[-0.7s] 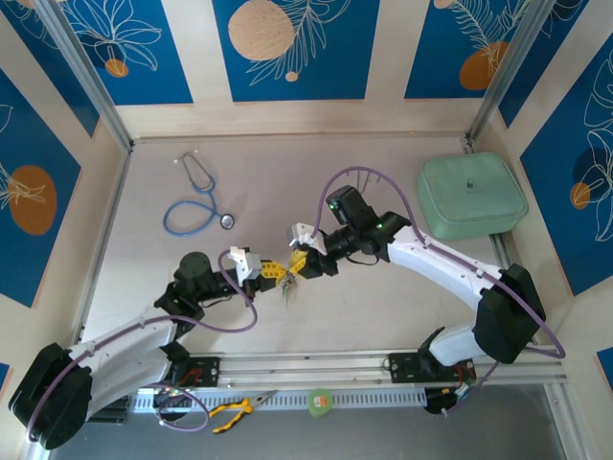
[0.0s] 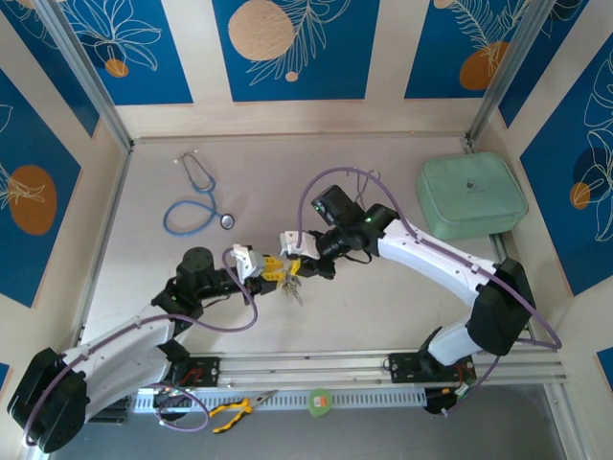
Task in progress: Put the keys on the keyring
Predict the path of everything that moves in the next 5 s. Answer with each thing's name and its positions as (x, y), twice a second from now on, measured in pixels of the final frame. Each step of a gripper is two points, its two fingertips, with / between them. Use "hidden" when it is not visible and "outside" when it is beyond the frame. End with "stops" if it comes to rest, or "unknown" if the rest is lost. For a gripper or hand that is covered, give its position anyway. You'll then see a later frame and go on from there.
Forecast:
robot's left gripper: (283, 266)/(285, 274) (284, 271)/(285, 275) (285, 270)/(285, 271) (285, 271)/(285, 271) (285, 272)/(285, 273) (284, 273)/(285, 274) (285, 272)/(285, 272) (285, 272)/(285, 272) (284, 273)/(285, 274) (284, 273)/(284, 274) (249, 236)/(272, 267)
robot's right gripper: (293, 272)/(293, 271) (291, 275)/(291, 274) (298, 271)/(297, 263) (296, 270)/(296, 267) (294, 274)/(294, 273) (302, 279)/(302, 269) (295, 287)/(294, 276) (292, 278)/(292, 277) (297, 273)/(297, 272) (295, 267)/(295, 266) (296, 262)/(296, 261)

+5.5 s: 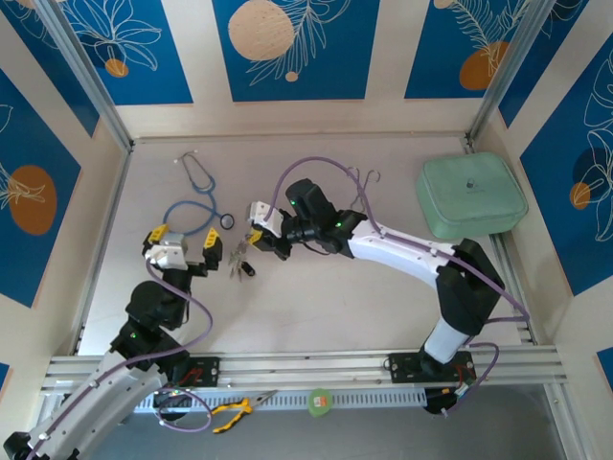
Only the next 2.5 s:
metal keyring holder with keys: (239, 260) (258, 269) (276, 278) (291, 285) stops
robot's left gripper: (170, 226)/(211, 229) (183, 225)/(223, 229) (195, 225)/(232, 231) (176, 223)/(213, 226) (181, 227)/(215, 229) (177, 218)/(211, 219)
robot's right gripper: (252, 240)/(252, 239) (307, 281)/(307, 279) (343, 279)/(345, 271) (382, 223)/(393, 220) (392, 221)/(403, 220) (394, 216)/(407, 215)

